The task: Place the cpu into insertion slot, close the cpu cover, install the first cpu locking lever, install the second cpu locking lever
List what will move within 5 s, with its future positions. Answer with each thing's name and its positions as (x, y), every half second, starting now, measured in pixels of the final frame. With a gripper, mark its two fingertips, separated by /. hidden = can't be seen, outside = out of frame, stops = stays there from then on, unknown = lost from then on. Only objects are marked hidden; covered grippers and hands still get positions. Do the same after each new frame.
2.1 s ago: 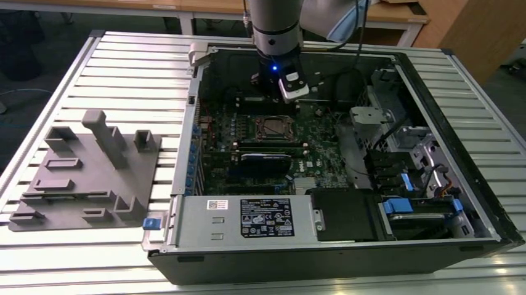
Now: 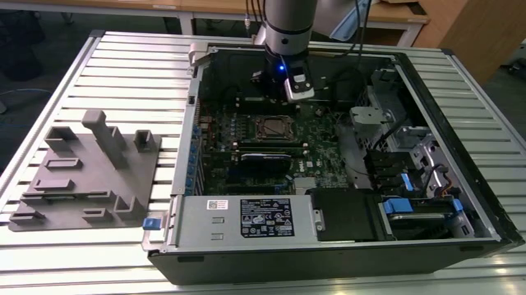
gripper: (279, 109)/(279, 109) (279, 109)/(279, 109) (279, 110)/(278, 110) (278, 112)/(278, 111) (278, 114)/(278, 114) (278, 116)/(278, 116) (278, 119)/(278, 119) (278, 122)/(278, 122) stops

